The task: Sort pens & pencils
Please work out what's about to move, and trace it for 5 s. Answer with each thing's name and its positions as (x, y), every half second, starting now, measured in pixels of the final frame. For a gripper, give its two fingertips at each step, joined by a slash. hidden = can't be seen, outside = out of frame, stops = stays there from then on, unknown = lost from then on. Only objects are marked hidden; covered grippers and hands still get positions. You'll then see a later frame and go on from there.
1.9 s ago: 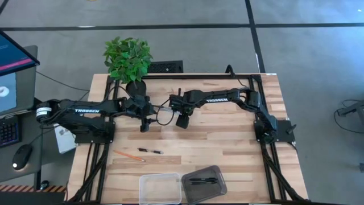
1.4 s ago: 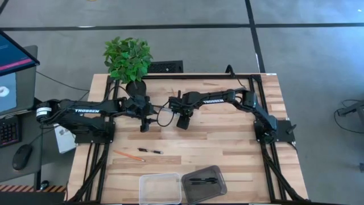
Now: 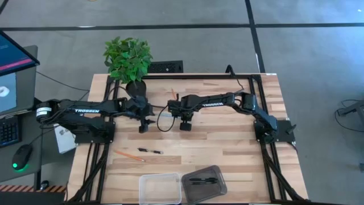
light blue pencil: (175, 116) (175, 116) (175, 116) (173, 120) (170, 126) (168, 127) (167, 128) (166, 128) (166, 128) (166, 127) (164, 123)
robot's left gripper: (156, 116)/(156, 122) (154, 116)/(154, 122) (155, 114)/(155, 120) (152, 115)/(153, 121) (151, 116)/(152, 122) (151, 122)/(152, 128) (150, 125)/(150, 130) (150, 125)/(150, 128) (150, 127)/(150, 127) stops
robot's right gripper: (186, 123)/(187, 122) (186, 123)/(186, 122) (185, 124)/(185, 124) (183, 127)/(184, 127) (182, 129)/(182, 129) (180, 131)/(180, 131) (178, 132)/(178, 132) (178, 132)/(178, 132) (177, 133)/(177, 131) (178, 127)/(178, 125) (190, 117)/(190, 114)

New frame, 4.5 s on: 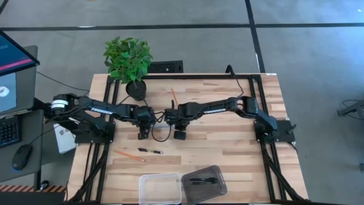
light blue pencil: (166, 127) (164, 123) (162, 142) (163, 169) (164, 184) stops
robot's left gripper: (150, 126)/(150, 126) (149, 125)/(149, 125) (150, 140)/(150, 140) (149, 168)/(149, 168) (148, 184)/(148, 184) (143, 182)/(143, 182) (145, 183)/(145, 183) (145, 183)/(145, 183) (146, 181)/(145, 182) (147, 177)/(146, 179) (148, 136)/(148, 138)
robot's right gripper: (178, 127)/(178, 125) (190, 117)/(190, 114) (199, 116)/(200, 114) (201, 116)/(203, 114) (201, 114)/(202, 112) (200, 114)/(201, 112) (200, 114)/(201, 112) (199, 114)/(201, 112) (199, 114)/(201, 112) (198, 114)/(200, 112) (188, 114)/(189, 112)

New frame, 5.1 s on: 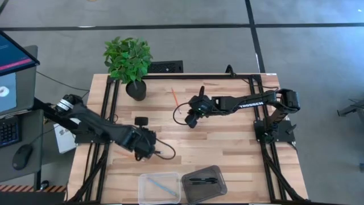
orange pencil: (176, 100) (176, 100) (176, 100) (176, 100) (176, 100) (176, 100) (176, 100) (176, 100) (176, 100) (176, 100) (175, 108)
robot's left gripper: (149, 133)/(149, 135) (152, 125)/(152, 132) (157, 122)/(157, 129) (156, 118)/(156, 125) (155, 119)/(155, 127) stops
robot's right gripper: (187, 113)/(189, 111) (187, 114)/(189, 110) (181, 113)/(185, 105) (179, 113)/(184, 107) (177, 113)/(182, 106) (177, 115)/(182, 109) (176, 115)/(182, 109) (177, 115)/(182, 109) (179, 117)/(182, 113) (181, 115)/(182, 114) (183, 120)/(183, 119)

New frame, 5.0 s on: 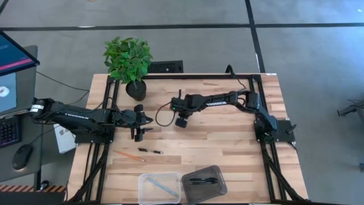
orange pencil: (175, 108) (173, 118) (171, 123) (167, 130) stops
robot's left gripper: (153, 121)/(154, 128) (153, 121)/(153, 128) (150, 121)/(151, 128) (144, 120)/(146, 127) (144, 119)/(145, 127) (144, 120)/(145, 127) (145, 124)/(146, 131) (147, 126)/(147, 131) (146, 128)/(146, 131) stops
robot's right gripper: (183, 120)/(183, 119) (184, 126)/(184, 125) (180, 130)/(180, 129) (175, 135)/(175, 134) stops

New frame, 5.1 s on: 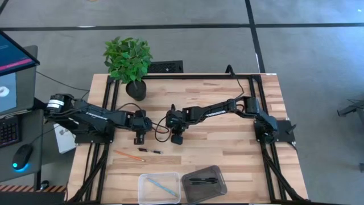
orange pencil: (167, 132) (166, 130) (166, 129) (162, 152) (159, 173) (162, 184) (160, 186) (160, 184) (160, 182) stops
robot's left gripper: (146, 130)/(146, 131) (148, 129)/(148, 129) (150, 130)/(150, 130) (154, 144)/(154, 144) (150, 170)/(150, 170) (150, 185)/(150, 185) (145, 183)/(145, 183) (146, 179)/(145, 181) (147, 167)/(145, 172) (144, 144)/(144, 148) (141, 134)/(142, 143)
robot's right gripper: (172, 133)/(172, 132) (175, 120)/(176, 119) (189, 111)/(190, 109) (193, 115)/(194, 114) (192, 119)/(193, 117) (193, 116)/(194, 114) (193, 116)/(193, 115) (193, 116)/(194, 115) (190, 119)/(190, 117) (180, 130)/(181, 129) (175, 136)/(175, 135)

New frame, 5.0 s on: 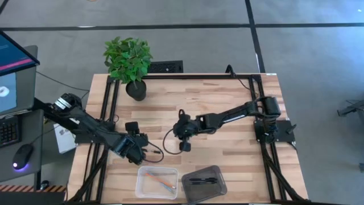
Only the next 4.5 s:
black pen with silver tip: (151, 151) (151, 151) (151, 151) (150, 151) (150, 150) (150, 148) (151, 146) (153, 144) (154, 140) (156, 136)
robot's left gripper: (141, 134)/(142, 143) (138, 135)/(140, 144) (138, 141)/(137, 151) (138, 143)/(137, 151) (142, 144)/(141, 150) (142, 146)/(142, 149) (143, 146)/(143, 148) (145, 143)/(145, 145) (146, 140)/(146, 141) (147, 138)/(147, 138)
robot's right gripper: (175, 136)/(175, 135) (173, 137)/(173, 135) (173, 134)/(173, 132) (173, 134)/(173, 132) (174, 134)/(174, 133) (175, 134)/(176, 133) (177, 135)/(177, 133) (183, 136)/(183, 135) (190, 123)/(191, 121) (191, 126)/(193, 119)

